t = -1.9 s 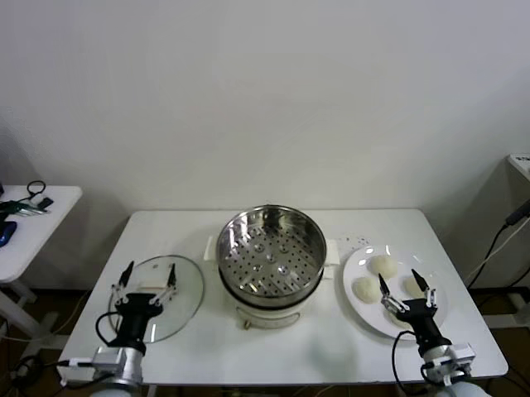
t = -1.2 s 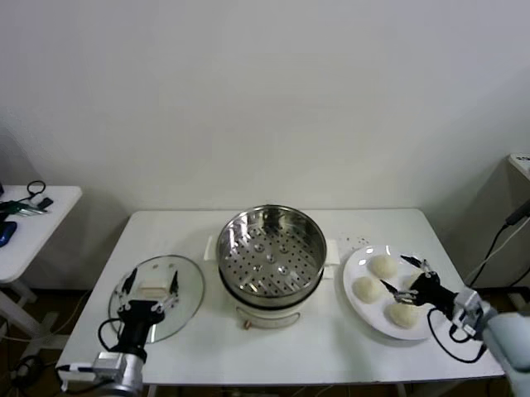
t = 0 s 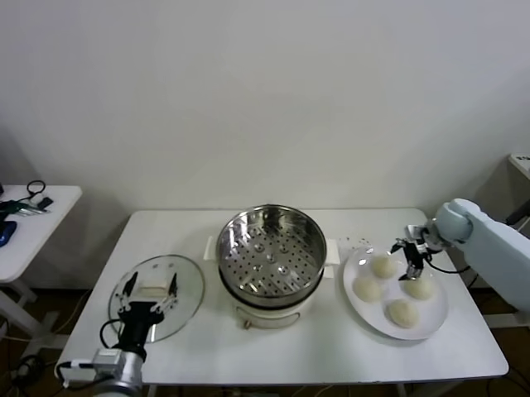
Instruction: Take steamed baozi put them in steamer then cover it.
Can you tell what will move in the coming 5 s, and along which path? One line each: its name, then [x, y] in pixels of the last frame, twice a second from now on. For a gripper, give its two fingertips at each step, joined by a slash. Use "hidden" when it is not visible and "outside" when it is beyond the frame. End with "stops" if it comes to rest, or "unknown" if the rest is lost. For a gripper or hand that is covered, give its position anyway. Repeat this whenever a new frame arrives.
white baozi: [383, 266] [383, 266] [381, 266] [371, 242] [361, 217] [322, 200] [286, 213] [272, 230] [272, 236] stops
robot's left gripper: [135, 273]/[173, 274] [133, 274]/[171, 275] [134, 270]/[172, 272] [133, 272]/[171, 273] [134, 276]/[172, 277] [132, 282]/[171, 283] [131, 285]/[169, 285] [129, 287]/[167, 288] [129, 289]/[167, 289] stops
robot's right gripper: [390, 252]/[396, 279] [382, 253]/[390, 279] [381, 257]/[389, 280] [381, 253]/[389, 274] [358, 211]/[372, 232] [299, 189]/[323, 204] [263, 216]/[291, 219] [256, 235]/[282, 233] [257, 238]/[287, 235] [267, 221]/[298, 223] [315, 203]/[336, 228]

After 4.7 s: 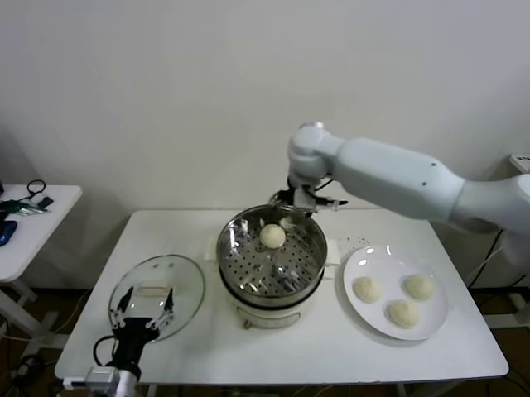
white baozi: [367, 289] [367, 289] [367, 289] [367, 289] [367, 289] [370, 279] [356, 238] [315, 214] [261, 222] [250, 251] [248, 261]
robot's left gripper: [131, 288]/[169, 289] [133, 285]/[171, 287] [131, 287]/[169, 288] [130, 290]/[168, 292] [131, 292]/[169, 294] [132, 293]/[170, 295] [137, 291]/[175, 293] [142, 291]/[180, 293] [139, 291]/[178, 293] stops
robot's right gripper: [280, 210]/[311, 220] [341, 215]/[356, 244] [372, 259]/[381, 288] [371, 274]/[378, 303] [366, 279]/[373, 304] [369, 275]/[374, 296] [361, 222]/[364, 244] [303, 193]/[306, 216] [261, 218]/[263, 241] [250, 243]/[253, 267] [251, 247]/[255, 275]

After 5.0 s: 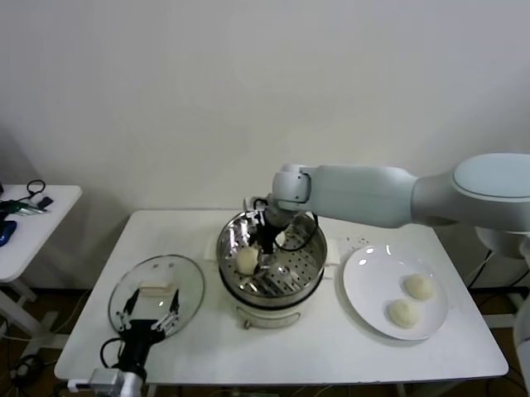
white baozi: [402, 313] [402, 313] [402, 313] [402, 313] [402, 313] [402, 313] [401, 311] [394, 293] [381, 262] [331, 220] [286, 251]
robot's left gripper: [137, 290]/[175, 291] [138, 290]/[176, 290] [135, 293]/[173, 293] [135, 294]/[173, 294] [133, 300]/[171, 299] [132, 302]/[170, 301] [133, 302]/[171, 301] [134, 302]/[172, 301] [138, 302]/[175, 302] [137, 304]/[175, 304] [133, 305]/[171, 305]
robot's right gripper: [251, 247]/[255, 275] [273, 229]/[278, 258] [333, 232]/[342, 263] [386, 274]/[396, 306] [407, 296]/[417, 328] [396, 296]/[405, 326] [394, 300]/[403, 327] [393, 296]/[403, 320] [367, 252]/[387, 271] [312, 218]/[338, 227] [266, 253]/[294, 253]

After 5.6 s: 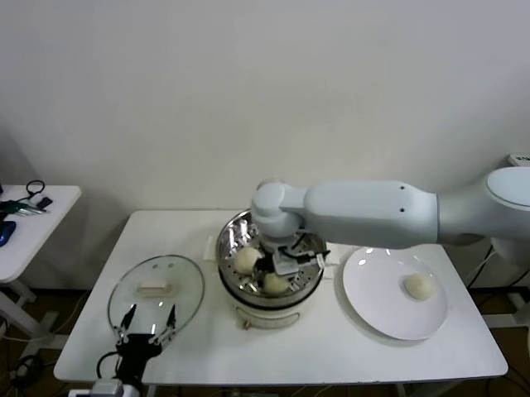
white baozi: [419, 286] [419, 286] [419, 286] [419, 286] [419, 286] [419, 286] [419, 286] [418, 285] [408, 269] [365, 226] [306, 212]
robot's left gripper: [134, 305]/[172, 305] [135, 304]/[172, 304] [134, 303]/[172, 303] [137, 299]/[175, 300] [135, 299]/[173, 300] [136, 302]/[174, 303] [136, 305]/[175, 306] [134, 306]/[173, 307] [137, 303]/[176, 303] [147, 300]/[184, 301] [149, 298]/[186, 300]
robot's right gripper: [261, 288]/[290, 284] [259, 285]/[294, 281] [274, 252]/[308, 257] [336, 217]/[360, 243] [396, 246]/[410, 275] [422, 269]/[433, 298] [417, 273]/[426, 301] [414, 277]/[422, 301] [409, 264]/[415, 286] [360, 211]/[364, 234] [306, 204]/[309, 228]

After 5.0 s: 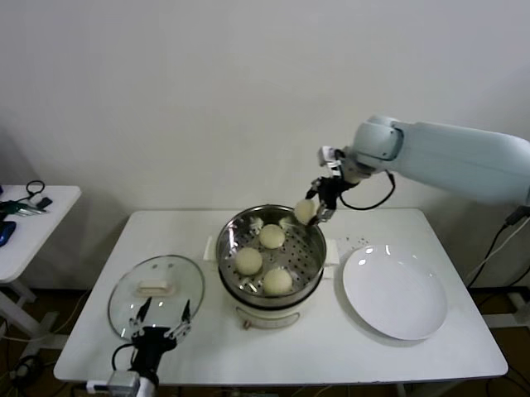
white baozi: [306, 212] [301, 243] [299, 251] stops
robot's left gripper: [149, 298]/[186, 300] [149, 299]/[185, 301] [148, 298]/[184, 301] [148, 297]/[185, 299] [145, 292]/[182, 295] [143, 285]/[181, 288] [138, 282]/[176, 286] [126, 275]/[161, 287] [150, 274]/[163, 296] [156, 275]/[159, 296] [156, 266]/[156, 286]
robot's right gripper: [306, 204]/[309, 228] [299, 234]/[303, 258] [298, 244]/[302, 271] [295, 237]/[299, 265] [298, 212]/[299, 242] [322, 191]/[309, 219] [353, 187]/[330, 209] [387, 202]/[357, 215] [408, 232]/[378, 239] [414, 240]/[383, 245] [411, 241]/[381, 246]

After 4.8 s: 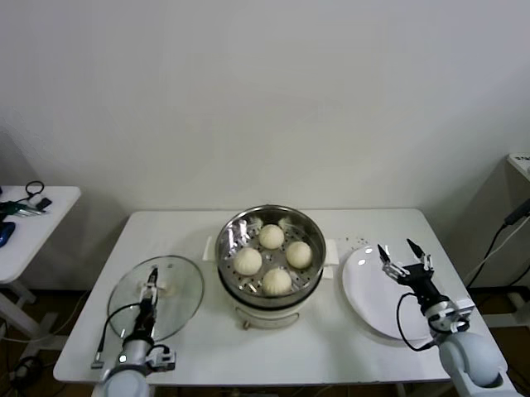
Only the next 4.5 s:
glass lid with cream handle: [157, 299] [157, 299] [157, 299] [152, 298] [141, 293] [138, 280] [163, 258] [214, 250] [253, 245] [272, 244]
robot's left gripper: [157, 271]/[157, 292] [154, 263]/[154, 282] [156, 265]/[156, 278] [156, 271]/[156, 273] [145, 267]/[146, 269] [133, 250]/[134, 252] [157, 227]/[158, 229] [210, 215]/[211, 217] [251, 207]/[252, 209] [274, 206]/[275, 208]
robot's right gripper: [413, 241]/[382, 246] [409, 242]/[379, 247] [404, 245]/[374, 251] [401, 247]/[371, 253] [404, 246]/[374, 253] [404, 243]/[375, 250] [398, 239]/[370, 248] [401, 239]/[372, 247] [412, 245]/[384, 252] [421, 251]/[392, 258]

